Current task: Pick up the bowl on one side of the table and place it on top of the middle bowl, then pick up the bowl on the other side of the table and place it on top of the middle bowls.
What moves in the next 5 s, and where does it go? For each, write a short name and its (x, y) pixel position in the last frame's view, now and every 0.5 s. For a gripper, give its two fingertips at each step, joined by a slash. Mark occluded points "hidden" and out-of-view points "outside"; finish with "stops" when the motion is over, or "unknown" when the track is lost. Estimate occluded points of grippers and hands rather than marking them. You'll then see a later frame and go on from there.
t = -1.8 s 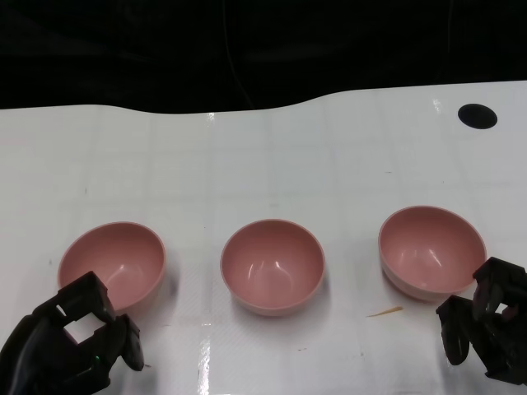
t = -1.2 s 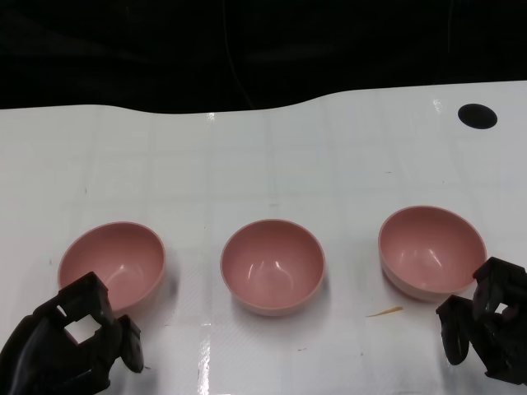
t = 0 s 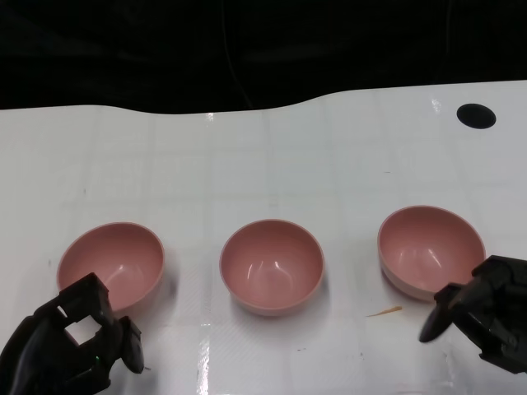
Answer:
pink bowl: (431, 253) (431, 253) (431, 253) (431, 253) (431, 253) (431, 253) (431, 253) (431, 253) (431, 247) (431, 240) (428, 240)
right gripper: (422, 341)/(449, 308) (445, 323)/(407, 255) (423, 339)/(385, 244) (416, 323)/(378, 242) (417, 305)/(385, 234) (427, 309)/(399, 225) (423, 321)/(396, 241) (420, 333)/(393, 258) (417, 318)/(394, 260) (415, 300)/(397, 256) (413, 296)/(403, 257)

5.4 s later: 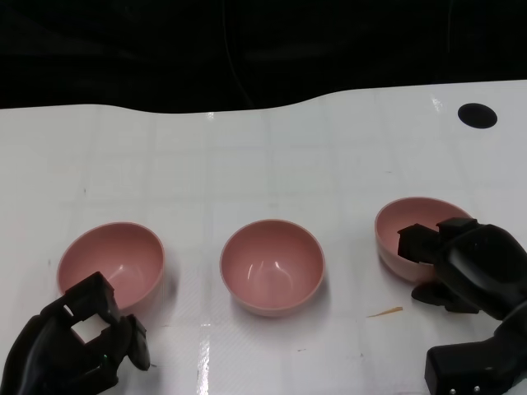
pink bowl: (426, 241) (421, 226) (416, 205) (402, 181) (371, 182) (330, 204) (290, 225) (280, 235) (270, 244) (276, 235) (277, 238)
left gripper: (146, 370)/(132, 332) (146, 370)/(132, 332) (148, 370)/(134, 332) (152, 370)/(136, 331) (154, 369)/(138, 330) (157, 368)/(141, 330) (160, 368)/(143, 329) (162, 369)/(146, 330) stops
right gripper: (412, 294)/(408, 260) (408, 279)/(405, 246) (403, 261)/(401, 226) (392, 241)/(389, 206) (368, 244)/(361, 211) (339, 266)/(325, 238) (309, 288)/(288, 265) (300, 296)/(278, 274) (291, 304)/(268, 283) (292, 296)/(272, 275) (292, 297)/(272, 276)

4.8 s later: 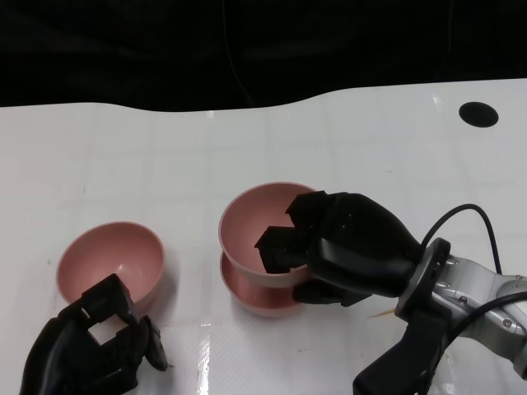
pink bowl: (278, 235) (276, 241) (272, 249) (272, 258) (270, 264) (271, 265) (271, 262) (268, 261) (265, 260) (264, 255) (264, 255)
right gripper: (292, 295)/(273, 273) (291, 300)/(271, 279) (289, 308)/(268, 286) (290, 317)/(268, 295) (290, 322)/(266, 301) (291, 321)/(267, 300) (292, 319)/(268, 298) (291, 317)/(263, 294) (289, 315)/(257, 291) (291, 326)/(244, 278) (293, 331)/(238, 267)

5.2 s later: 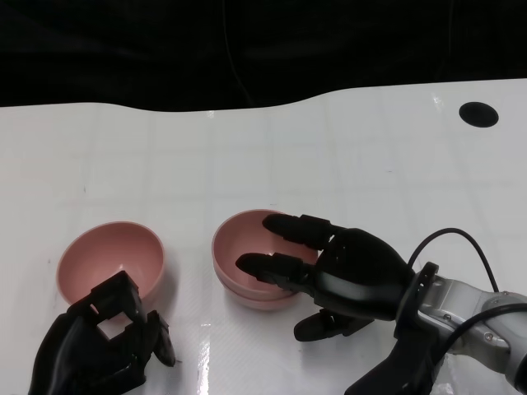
left gripper: (172, 366)/(155, 329) (166, 367)/(149, 330) (159, 367)/(143, 330) (153, 368)/(137, 331) (147, 368)/(131, 331) (141, 359)/(126, 327) (128, 340)/(130, 306) (131, 293)/(151, 267) (143, 313)/(156, 253) (144, 328)/(156, 243) (140, 332)/(152, 247)
right gripper: (294, 332)/(236, 263) (331, 329)/(285, 267) (368, 326)/(334, 272) (405, 323)/(383, 276) (433, 344)/(425, 280) (437, 346)/(436, 279) (436, 347)/(433, 281) (436, 350)/(432, 285) (433, 348)/(429, 284) (429, 347)/(424, 283) (425, 347)/(421, 283)

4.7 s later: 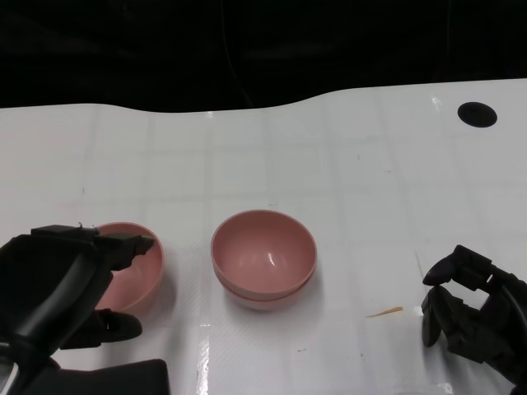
pink bowl: (111, 269) (111, 269) (111, 269) (112, 269) (114, 267) (116, 260) (121, 258) (127, 258) (136, 242) (143, 215) (175, 185)
left gripper: (142, 328)/(154, 241) (140, 334)/(152, 249) (142, 335)/(152, 254) (145, 336)/(156, 263) (146, 336)/(158, 271) (147, 327)/(158, 270) (147, 312)/(157, 275) (152, 312)/(152, 286) (156, 294)/(155, 267) (161, 270)/(161, 242) (191, 244)/(193, 216)
right gripper: (427, 346)/(423, 282) (423, 347)/(420, 283) (419, 346)/(415, 282) (413, 347)/(409, 283) (410, 347)/(405, 284) (408, 347)/(403, 284) (408, 347)/(403, 284) (408, 347)/(403, 284) (410, 350)/(405, 287) stops

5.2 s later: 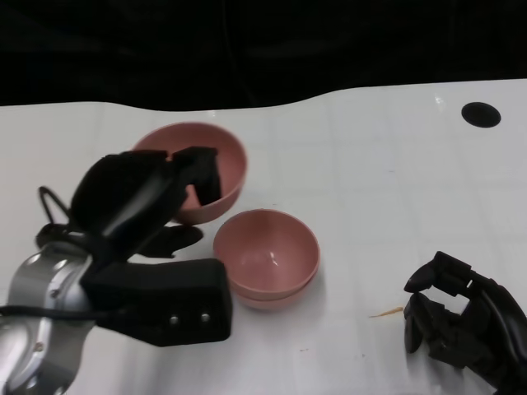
pink bowl: (188, 174) (249, 172) (270, 196) (275, 214) (264, 227) (261, 224) (267, 226) (272, 227) (274, 227) (271, 225) (270, 224)
left gripper: (203, 234)/(206, 205) (254, 235)/(260, 206) (271, 257)/(279, 231) (277, 273)/(284, 248) (267, 285)/(274, 258) (265, 282)/(273, 258) (269, 286)/(283, 264) (272, 288)/(287, 268) (276, 289)/(289, 267) (285, 288)/(296, 254) (290, 287)/(300, 246)

